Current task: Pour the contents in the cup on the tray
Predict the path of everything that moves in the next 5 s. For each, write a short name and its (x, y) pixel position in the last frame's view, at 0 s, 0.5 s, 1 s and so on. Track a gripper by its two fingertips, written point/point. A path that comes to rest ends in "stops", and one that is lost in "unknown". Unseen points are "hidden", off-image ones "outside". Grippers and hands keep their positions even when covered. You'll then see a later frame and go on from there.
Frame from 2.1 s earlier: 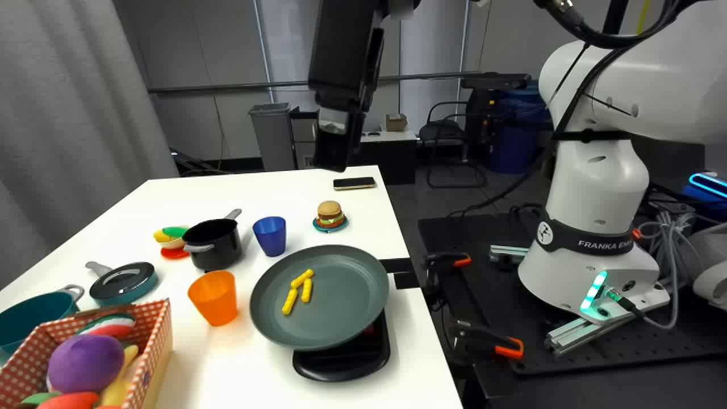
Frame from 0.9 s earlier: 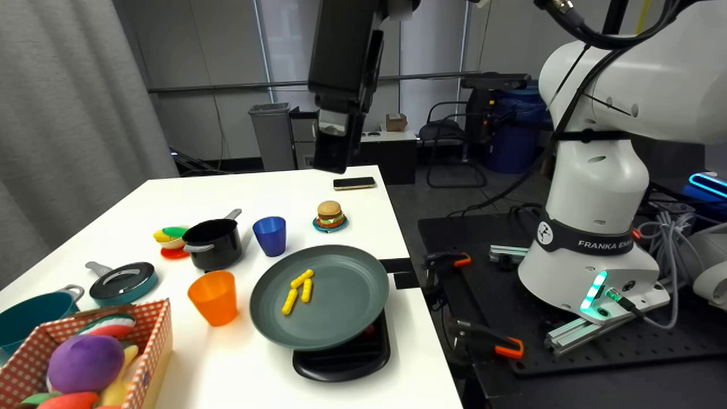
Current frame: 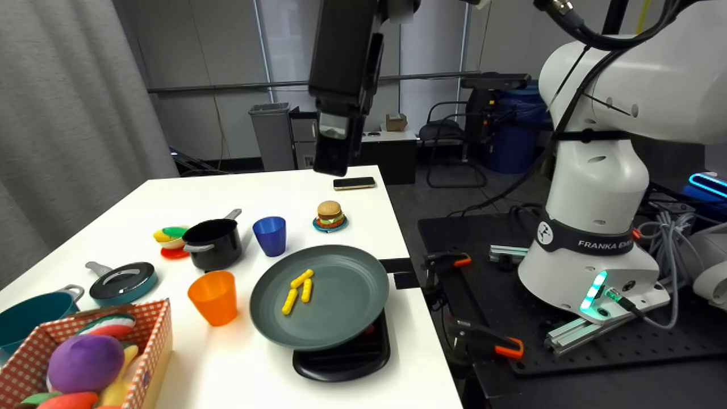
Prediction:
gripper: (345, 152)/(329, 170) (356, 173)/(340, 197) (348, 160)/(327, 183) (334, 151)/(310, 172) (331, 148)/(308, 168) (338, 166)/(317, 186) (344, 187)/(324, 207) (347, 195)/(328, 216) (347, 195)/(328, 216) (335, 192)/(315, 211) (318, 199)/(298, 217)

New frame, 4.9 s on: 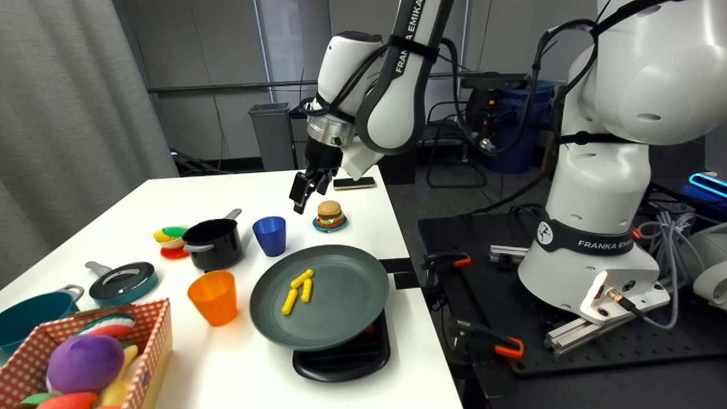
gripper: (319, 194)/(299, 212) (314, 218)/(297, 237) (305, 200)/(290, 218) (295, 210)/(283, 228) (290, 213)/(281, 231) (282, 217)/(275, 236) (277, 216)/(272, 235) (274, 208)/(269, 227) (278, 204)/(272, 223) (279, 208)/(274, 226) (283, 212)/(278, 230)

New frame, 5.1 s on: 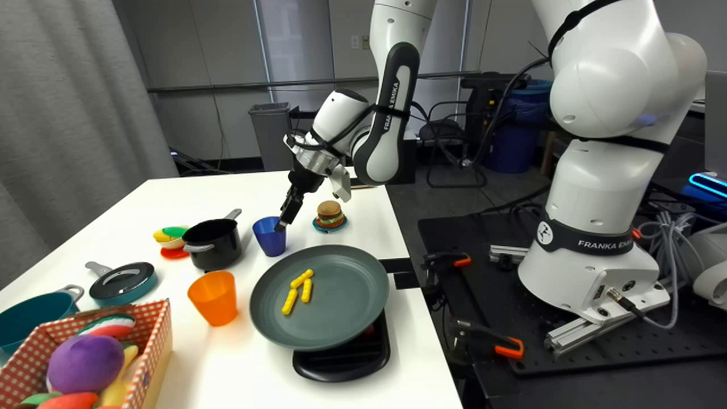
blue plastic cup: (270, 236) (270, 236) (270, 236) (266, 239) (266, 239) (264, 238) (261, 233) (255, 224) (255, 215) (267, 214) (286, 214)
gripper: (283, 212)/(279, 231) (283, 213)/(279, 231) (283, 223)/(279, 242) (275, 225)/(272, 244) (273, 224)/(269, 242) (270, 225)/(267, 240) (268, 222)/(265, 237) (261, 211)/(259, 228) (260, 198)/(259, 216) (270, 197)/(271, 216) (294, 200)/(298, 221)

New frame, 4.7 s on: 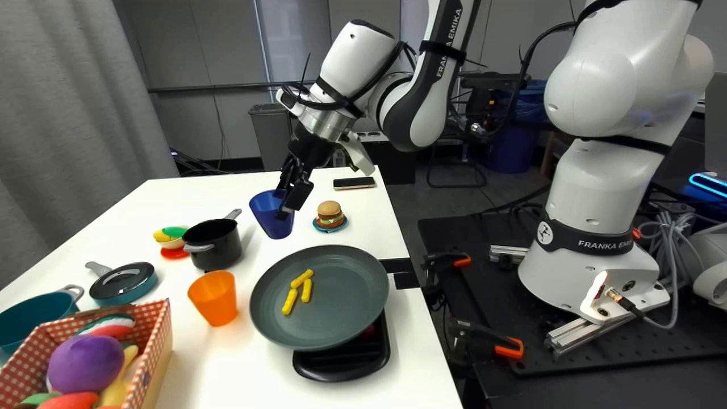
blue plastic cup: (271, 214) (293, 214) (312, 215) (316, 213) (303, 199) (289, 167) (275, 135) (259, 115) (246, 98) (248, 106) (250, 115)
yellow toy fry: hidden hidden (319, 215) (320, 214) (302, 203) (286, 171) (269, 139) (251, 117) (240, 110) (274, 193) (309, 276)
yellow toy fry: hidden hidden hidden (322, 218) (307, 207) (288, 178) (269, 149) (253, 127) (245, 121) (291, 224) (337, 326)
yellow toy fry: hidden hidden hidden (324, 218) (310, 207) (293, 177) (276, 147) (260, 126) (252, 121) (302, 217) (352, 314)
gripper: (277, 199)/(280, 219) (297, 199)/(302, 221) (314, 199)/(326, 223) (313, 202)/(332, 225) (292, 186)/(318, 209) (273, 154)/(305, 176) (256, 124)/(292, 143) (245, 106)/(284, 121) (223, 75)/(265, 99) (243, 84)/(277, 110) (235, 97)/(269, 122)

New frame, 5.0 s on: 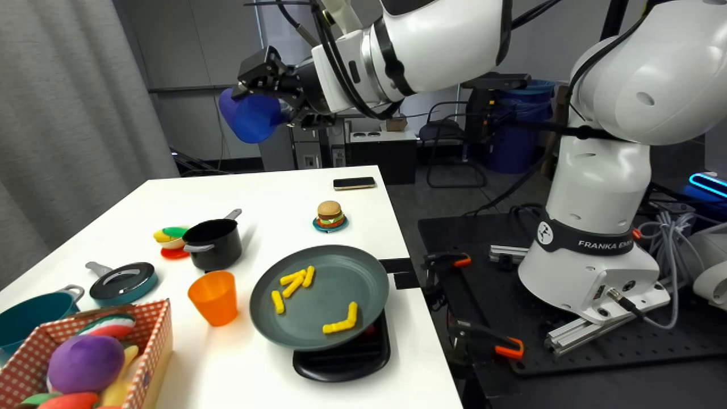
blue plastic cup: (250, 115) (267, 114) (278, 107) (285, 111) (290, 124) (285, 141) (279, 159) (280, 174) (281, 187) (280, 197) (278, 207)
gripper: (235, 97)/(269, 122) (253, 98)/(284, 127) (269, 84)/(291, 119) (285, 90)/(297, 123) (294, 103)/(296, 133) (293, 126)/(285, 149) (288, 145)/(273, 161) (291, 160)/(276, 175) (292, 174)/(277, 189) (289, 183)/(275, 198) (288, 195)/(276, 210)

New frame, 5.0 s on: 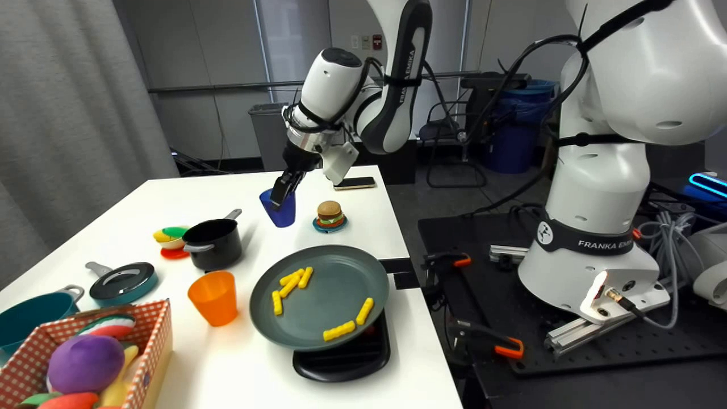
blue plastic cup: (278, 207) (277, 224) (278, 238) (279, 243) stops
gripper: (288, 195)/(276, 210) (286, 213)/(274, 228) (286, 226)/(275, 243) (286, 228)/(274, 251) (279, 225)/(268, 248) (269, 211)/(259, 234) (261, 201)/(251, 225) (260, 203)/(252, 230) stops

